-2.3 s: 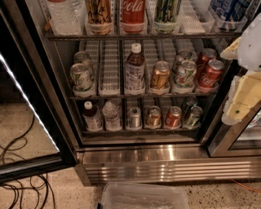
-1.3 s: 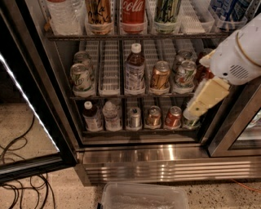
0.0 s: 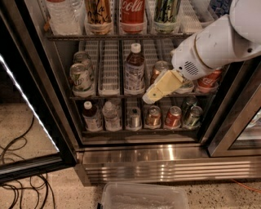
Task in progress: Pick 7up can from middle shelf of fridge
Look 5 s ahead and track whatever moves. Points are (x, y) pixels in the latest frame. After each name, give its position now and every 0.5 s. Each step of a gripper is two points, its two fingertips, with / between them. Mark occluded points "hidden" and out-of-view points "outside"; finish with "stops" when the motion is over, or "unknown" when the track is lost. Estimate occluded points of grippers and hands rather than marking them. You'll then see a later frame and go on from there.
yellow-fingered robot gripper: (145, 100)/(171, 53) (115, 105)/(146, 60) (99, 105)/(133, 65) (90, 104)/(128, 68) (84, 106)/(126, 70) (78, 107)/(125, 72) (80, 102)/(131, 75) (82, 97)/(136, 77) (78, 95)/(133, 77) (75, 94)/(130, 77) (71, 93)/(126, 77)

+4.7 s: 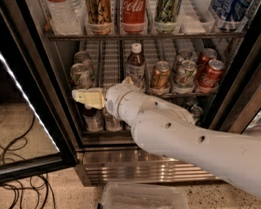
yellow-fingered robot gripper: (73, 93)/(128, 78) (68, 91)/(122, 77) (58, 86)/(107, 76) (59, 85)/(101, 77) (62, 84)/(95, 79) (65, 84)/(89, 80) (66, 80)/(85, 78) (64, 81)/(84, 78) (59, 84)/(83, 80) (59, 84)/(86, 79) (54, 86)/(92, 78)

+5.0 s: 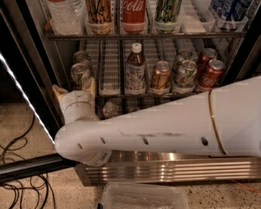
silver-green 7up can: (82, 78) (82, 78) (81, 78) (81, 78) (81, 78) (81, 78) (81, 78) (82, 78) (83, 77) (85, 75) (87, 74)
silver-green 7up can: (83, 67) (83, 67) (83, 67) (83, 67) (83, 67) (83, 67) (83, 67) (83, 67) (83, 67) (83, 68) (82, 72)
yellow-fingered robot gripper: (54, 86)/(92, 78) (56, 85)/(92, 77) (64, 83)/(91, 77) (69, 80)/(91, 76) (68, 77)/(93, 72) (68, 76)/(93, 72) (68, 76)/(93, 71) (69, 76)/(93, 71) (70, 74)/(95, 70) (71, 72)/(97, 68) (73, 71)/(99, 66)

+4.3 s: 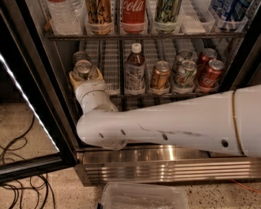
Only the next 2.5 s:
silver-green 7up can: (84, 76) (86, 74) (88, 73) (90, 73) (89, 80) (91, 87)
silver-green 7up can: (83, 67) (82, 71) (81, 75) (81, 78) stops
yellow-fingered robot gripper: (71, 73)/(97, 69) (72, 71)/(98, 66) (74, 70)/(100, 64) (76, 70)/(102, 63) (76, 77)/(103, 69) (79, 83)/(106, 77)

